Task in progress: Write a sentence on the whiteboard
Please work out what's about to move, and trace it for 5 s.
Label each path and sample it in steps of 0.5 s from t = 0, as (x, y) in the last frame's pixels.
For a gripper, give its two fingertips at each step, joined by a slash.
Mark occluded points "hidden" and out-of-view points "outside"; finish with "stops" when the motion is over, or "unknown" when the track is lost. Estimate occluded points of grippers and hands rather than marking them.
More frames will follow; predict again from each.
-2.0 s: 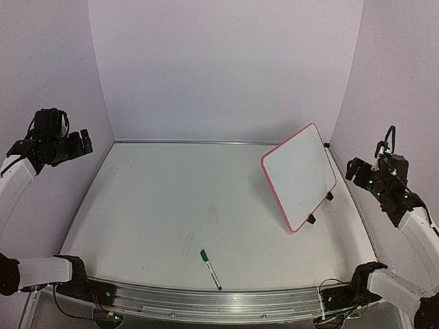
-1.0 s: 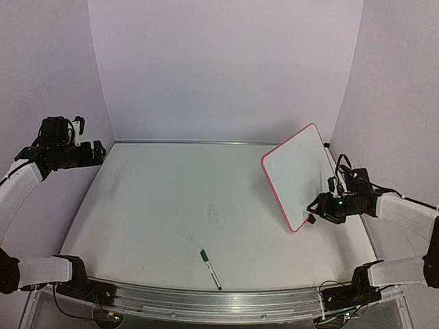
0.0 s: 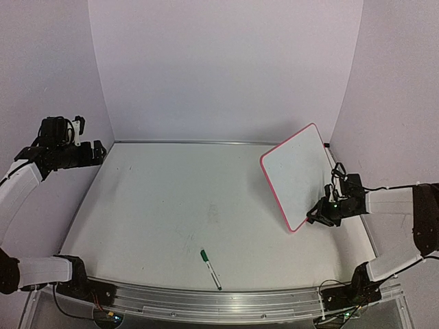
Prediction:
red-framed whiteboard: (299, 176) (296, 176) (295, 177) (297, 177) (300, 177) (292, 177) (237, 180) (215, 183) stops
left gripper: (106, 152)/(102, 151) (107, 153)/(104, 151) (107, 153)/(104, 151) (107, 153)/(104, 151) (107, 153)/(104, 151) (107, 153)/(104, 151) (107, 153)/(104, 151) (107, 153)/(104, 151) (111, 152)/(108, 150) (124, 160)/(123, 157) (154, 181)/(153, 178)
right gripper: (307, 218)/(308, 214) (296, 221)/(296, 217) (292, 221)/(294, 217) (289, 220)/(291, 217) (285, 219)/(288, 216) (270, 218)/(274, 216) (223, 228)/(227, 226) (204, 236)/(212, 233) (210, 265)/(217, 262) (212, 276)/(217, 274) (212, 266)/(216, 265)

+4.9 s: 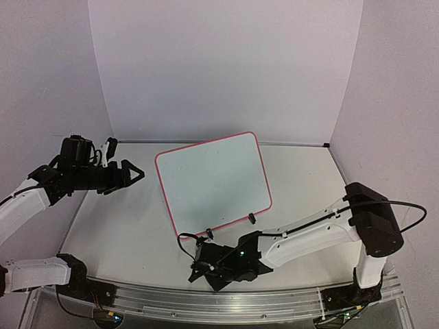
white marker: hidden (211, 218) (211, 214) (210, 208) (210, 201) (210, 188) (210, 175) (209, 177) stops
green marker cap: hidden (199, 204) (198, 200) (196, 194) (194, 188) (191, 176) (188, 164) stops
left gripper: (143, 176)/(143, 173) (183, 196)/(181, 192) (198, 199)/(197, 195) (198, 192)/(197, 188) (198, 185)/(197, 182) (195, 172)/(194, 169) (192, 161)/(191, 157) stops
right gripper: (212, 276)/(216, 274) (214, 241)/(217, 238) (214, 225)/(217, 222) (213, 221)/(215, 217) (212, 216)/(214, 213) (206, 200)/(208, 196) (198, 182)/(200, 178) stops

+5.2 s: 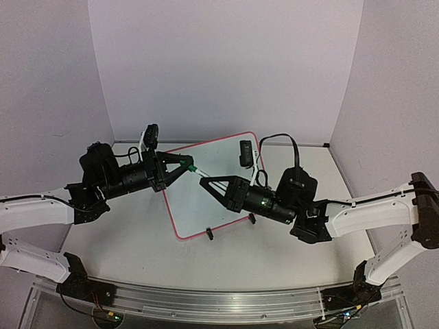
white marker: (209, 178) (209, 178) (209, 179) (208, 179) (211, 180) (227, 177) (246, 173) (252, 184) stops
green marker cap: (189, 166) (188, 166) (187, 167) (186, 167) (180, 169) (160, 174) (142, 188) (140, 239) (144, 241) (145, 241) (149, 241)
left gripper: (192, 162)/(191, 158) (192, 163)/(191, 159) (191, 163)/(190, 160) (190, 164)/(188, 160) (185, 165)/(183, 162) (164, 170)/(163, 167) (146, 184)/(145, 181) (143, 238)/(143, 235) (147, 240)/(147, 236) stops
right gripper: (200, 183)/(202, 179) (199, 182)/(201, 178) (200, 181)/(202, 177) (201, 181)/(203, 177) (205, 181)/(207, 177) (222, 179)/(225, 175) (242, 175)/(244, 171) (248, 186)/(249, 182) stops

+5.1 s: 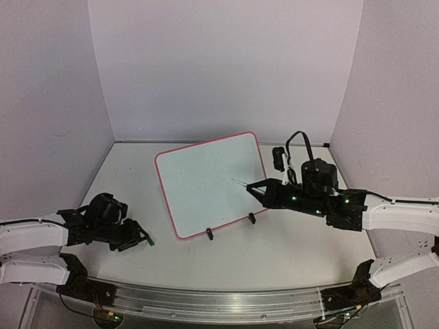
white marker: (250, 186) (239, 196) (231, 194) (228, 193) (226, 190) (222, 187) (209, 178) (196, 175) (184, 172) stops
left gripper: (144, 239)/(148, 235) (152, 205)/(152, 201) (165, 177)/(162, 172) (165, 173)/(160, 169) (161, 168)/(160, 165) stops
right gripper: (246, 188)/(248, 185) (235, 198)/(236, 195) (228, 197)/(229, 193) (224, 195)/(226, 192) (222, 193)/(224, 189) (218, 189)/(220, 186) (205, 181)/(206, 177) (192, 178)/(193, 174) (178, 174)/(180, 171) stops

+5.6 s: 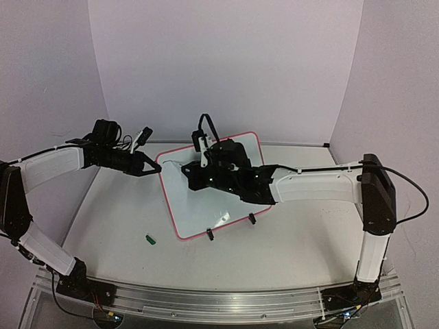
white marker: (187, 169) (181, 167) (179, 167) (180, 173) (183, 184) (185, 185) (183, 176) (182, 179) (183, 178) stops
right gripper: (181, 170)/(182, 167) (175, 168)/(176, 164) (172, 168)/(174, 165) (174, 175)/(176, 171) (178, 185)/(179, 181) (179, 186)/(180, 183) (177, 178)/(178, 174) (176, 180)/(177, 177) (177, 180)/(178, 176) stops

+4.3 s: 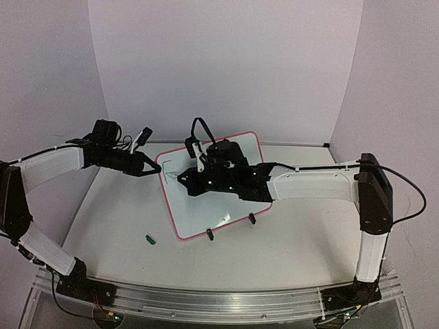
white marker: (183, 178) (185, 177) (188, 177) (193, 174) (196, 167) (195, 173) (196, 177) (193, 178) (193, 182) (195, 179) (195, 177)
right gripper: (177, 180)/(178, 176) (179, 178)/(180, 175) (181, 177)/(183, 174) (187, 174)/(189, 171) (191, 169)/(193, 165) (190, 174)/(191, 171) (191, 178)/(193, 175) (187, 179)/(189, 175) (187, 183)/(189, 180) (190, 181)/(191, 178) (190, 178)/(192, 175)

